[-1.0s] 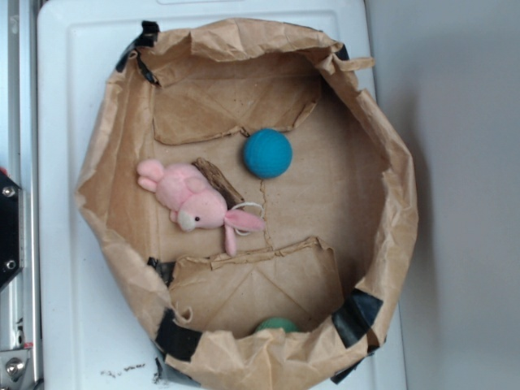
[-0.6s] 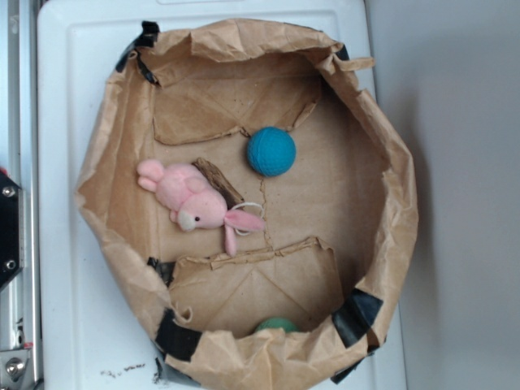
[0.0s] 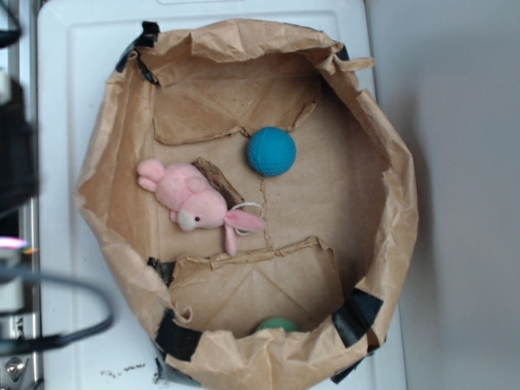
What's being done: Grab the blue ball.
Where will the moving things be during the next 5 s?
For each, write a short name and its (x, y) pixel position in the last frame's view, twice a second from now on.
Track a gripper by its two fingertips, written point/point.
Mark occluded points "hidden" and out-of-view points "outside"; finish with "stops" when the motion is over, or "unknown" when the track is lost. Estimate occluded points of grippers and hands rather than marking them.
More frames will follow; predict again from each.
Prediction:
blue ball: (271, 151) (271, 151) hidden hidden hidden (271, 151) hidden hidden (284, 172) (279, 171) hidden
black robot gripper: outside (175, 117)/(175, 218) (219, 134)/(219, 232) (261, 107)/(260, 204) (262, 106)/(260, 195) (278, 111)/(279, 189) (284, 120)/(284, 191) (264, 115)/(263, 191) (244, 110)/(242, 191) (257, 113)/(258, 191) (268, 127)/(269, 202)

